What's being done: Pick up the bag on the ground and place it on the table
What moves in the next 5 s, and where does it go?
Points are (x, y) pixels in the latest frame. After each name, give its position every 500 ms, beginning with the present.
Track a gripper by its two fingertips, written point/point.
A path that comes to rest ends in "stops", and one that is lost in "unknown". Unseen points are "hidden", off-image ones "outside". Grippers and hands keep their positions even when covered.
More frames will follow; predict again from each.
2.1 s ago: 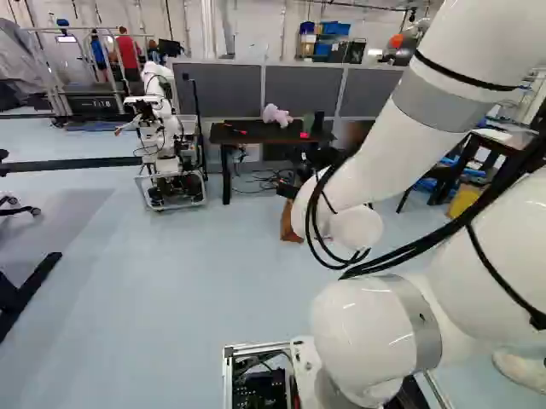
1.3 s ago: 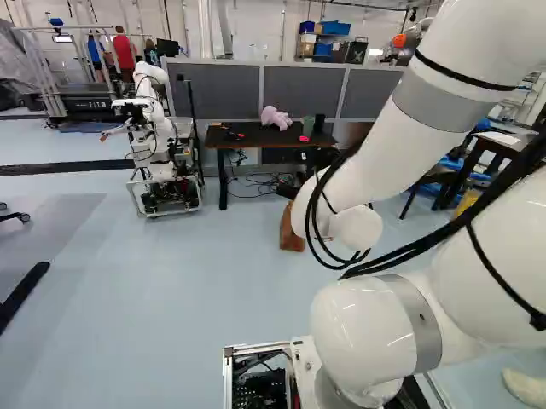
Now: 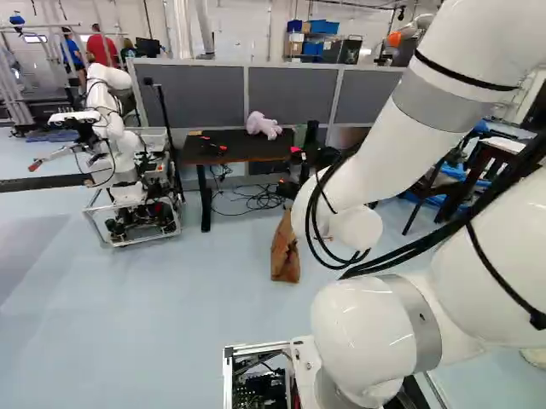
brown paper bag: (286, 249) (275, 262) (276, 274) stops
robot's right gripper: (282, 183)/(319, 182) (282, 183)/(319, 182) (282, 183)/(319, 182) (281, 181)/(317, 179) (278, 182)/(312, 181) (273, 189)/(306, 187) (269, 195)/(300, 193) (266, 202)/(295, 200) (266, 215)/(294, 213) (267, 229)/(295, 227) (269, 239)/(297, 238)

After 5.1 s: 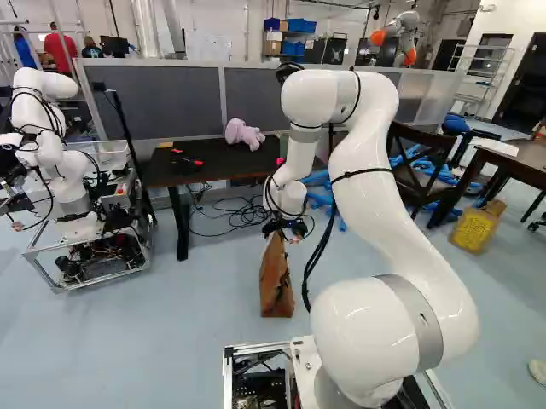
robot's right gripper: (269, 239)/(297, 239) (269, 242)/(296, 242) (267, 246)/(293, 247) (266, 252)/(292, 254) (267, 258)/(293, 260) (269, 261)/(295, 264) (269, 265)/(294, 268) (273, 269)/(288, 271) (281, 269)/(281, 269) (281, 265)/(281, 265) (280, 260)/(281, 260)

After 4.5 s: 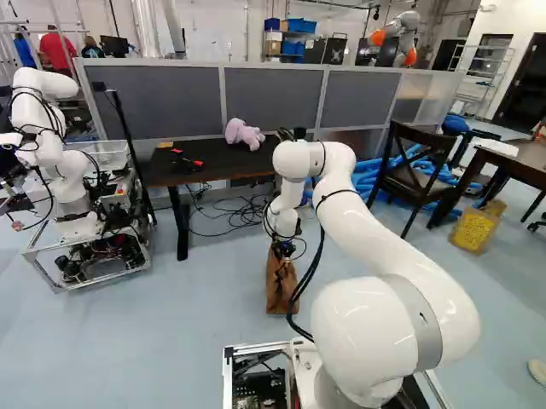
brown paper bag: (282, 279) (280, 273) (278, 270) (278, 271) (278, 271) (279, 271) (279, 270) (280, 271) (281, 269) (282, 265) (282, 260)
robot's right gripper: (281, 265)/(281, 265) (280, 260)/(281, 260) (279, 256)/(280, 256) (278, 257)/(279, 257) (278, 256)/(279, 256) (279, 254)/(280, 254) (280, 254)/(281, 254) (281, 255)/(282, 255) (282, 251)/(283, 251) (283, 249)/(284, 249) (283, 243)/(284, 243)

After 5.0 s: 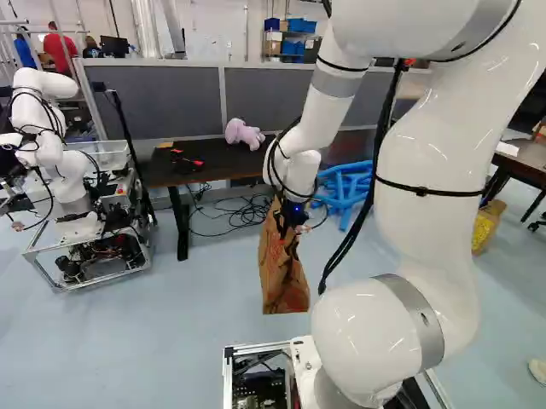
brown paper bag: (282, 260) (283, 258) (284, 256) (286, 245) (288, 235) (288, 227) (288, 217) (285, 204) (279, 190) (275, 180) (275, 178)
robot's right gripper: (283, 243)/(284, 243) (284, 240)/(285, 240) (285, 238)/(286, 238) (289, 228)/(290, 228) (289, 218)/(290, 218) (290, 207)/(292, 208) (290, 197)/(291, 198) (287, 185)/(289, 186) (281, 171)/(282, 171) (274, 159)/(275, 159) (274, 155)/(275, 156)

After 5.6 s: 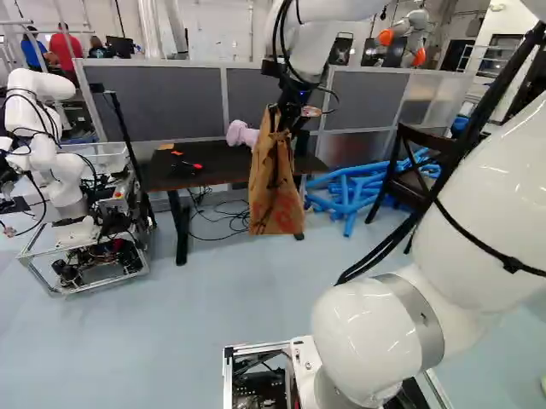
brown paper bag: (275, 175) (274, 175) (273, 175) (272, 175) (273, 174) (275, 171) (278, 167) (281, 162) (273, 158) (263, 153) (259, 149)
robot's right gripper: (274, 155)/(275, 156) (274, 155)/(275, 156) (274, 155)/(275, 156) (274, 155)/(275, 156) (274, 155)/(275, 156) (275, 153)/(276, 154) (277, 150)/(278, 150) (281, 146)/(282, 146) (273, 142)/(274, 142) (262, 137)/(263, 137) (256, 133)/(257, 133)

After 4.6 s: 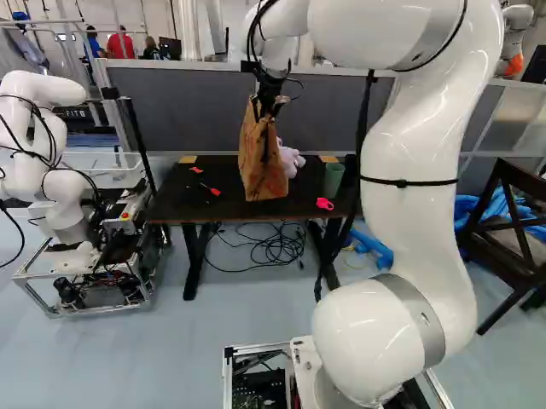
brown paper bag: (262, 153) (258, 148) (259, 148) (258, 151) (256, 155) (255, 158) stops
robot's right gripper: (260, 137)/(262, 137) (256, 133)/(257, 133) (256, 135)/(257, 135) (253, 135)/(253, 135) (253, 141)/(253, 141) (251, 146)/(252, 145) (251, 151)/(252, 151) (245, 151)/(258, 148) (239, 147)/(264, 141) (239, 142)/(266, 136) (249, 136)/(276, 131)

